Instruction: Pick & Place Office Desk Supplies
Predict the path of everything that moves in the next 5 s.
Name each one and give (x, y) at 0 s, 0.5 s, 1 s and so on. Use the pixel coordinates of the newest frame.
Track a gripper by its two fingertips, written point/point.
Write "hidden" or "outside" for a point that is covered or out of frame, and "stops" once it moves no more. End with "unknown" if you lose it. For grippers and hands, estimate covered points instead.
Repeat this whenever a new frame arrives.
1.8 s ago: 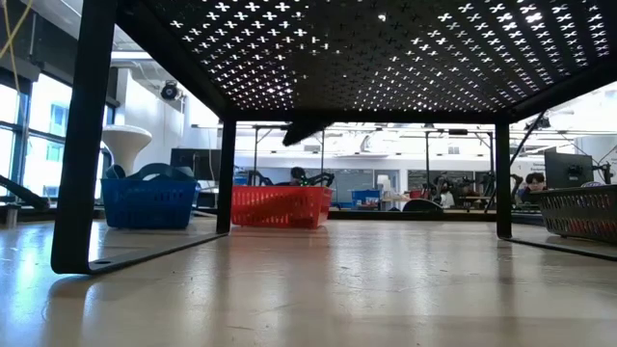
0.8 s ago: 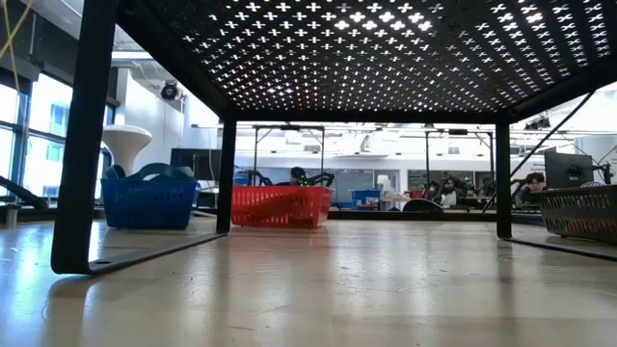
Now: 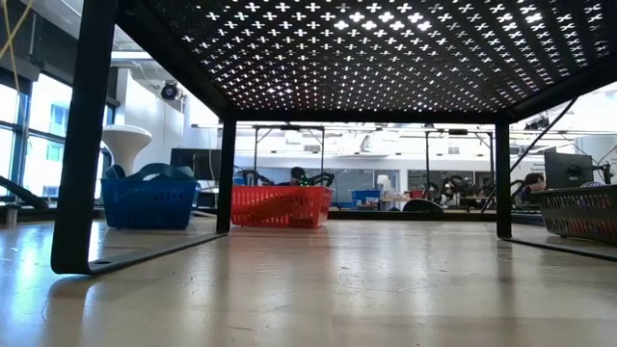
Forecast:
black plastic basket: (584, 212) (584, 212) (584, 212) (584, 212) (584, 212) (584, 212) (588, 168) (573, 94) (557, 49) (541, 47) (524, 45)

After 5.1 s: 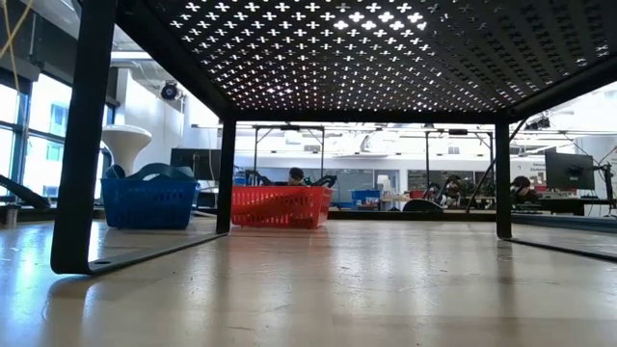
black plastic basket: (521, 44) (514, 44) (509, 44) stops
left gripper: outside outside outside outside outside (106, 133)/(129, 120) (120, 160)/(136, 145) (128, 186)/(138, 171) (127, 196)/(137, 183) (130, 199)/(137, 191) (126, 200)/(131, 194)

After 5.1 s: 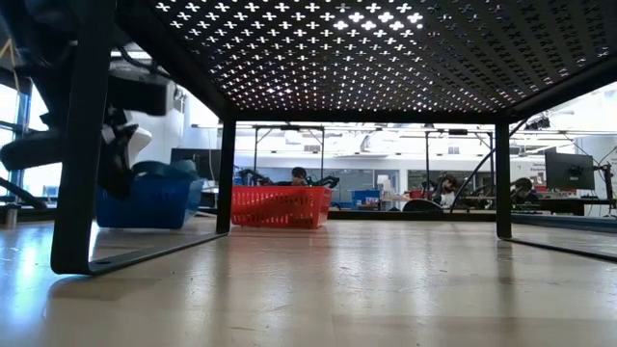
blue plastic basket: (146, 201) (135, 130) (113, 62) (158, 45) (218, 39) (295, 40) (339, 40) (361, 40) stops
left gripper: (123, 199)/(128, 193) (95, 120)/(101, 115) (52, 31)/(60, 26) outside outside outside outside outside outside outside outside

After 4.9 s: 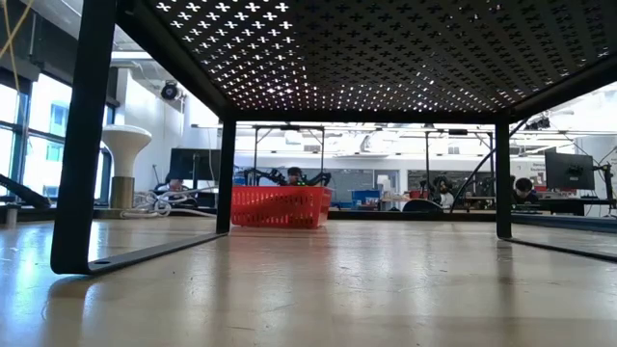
left gripper: outside outside outside outside (209, 138)/(216, 132) (217, 158)/(226, 153) (220, 168)/(230, 164) (219, 173)/(230, 168) stops

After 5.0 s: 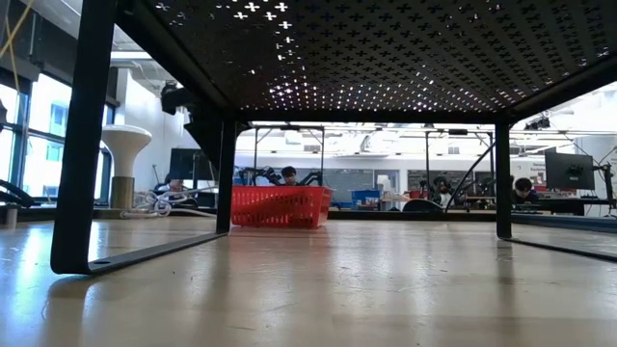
red plastic basket: (280, 206) (280, 206) (281, 206) (282, 206) (282, 206) (283, 206) (274, 201) (253, 172) (209, 106) (147, 39) (159, 27)
left gripper: (220, 174)/(230, 171) (223, 180)/(235, 177) (227, 185)/(239, 184) (229, 187)/(241, 186) (235, 193)/(246, 189) (239, 199)/(247, 195) (238, 194)/(243, 191) (213, 161)/(218, 158) (166, 96)/(172, 92) (99, 17)/(105, 13) outside

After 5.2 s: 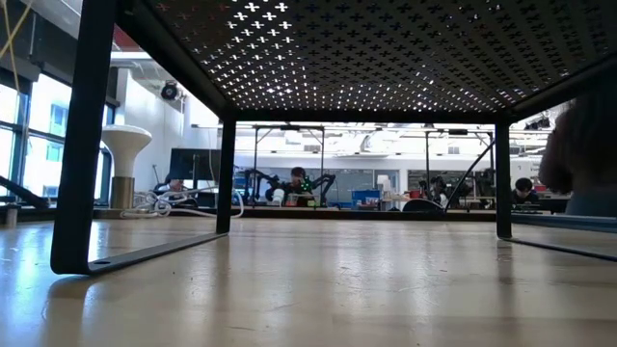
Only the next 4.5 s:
blue plastic basket: (361, 42) (368, 42) (375, 42) (378, 42) stops
red plastic basket: (166, 23) (197, 24) (222, 24) (223, 26) (221, 29) (212, 35) (212, 35) (215, 35) (222, 37) (233, 38)

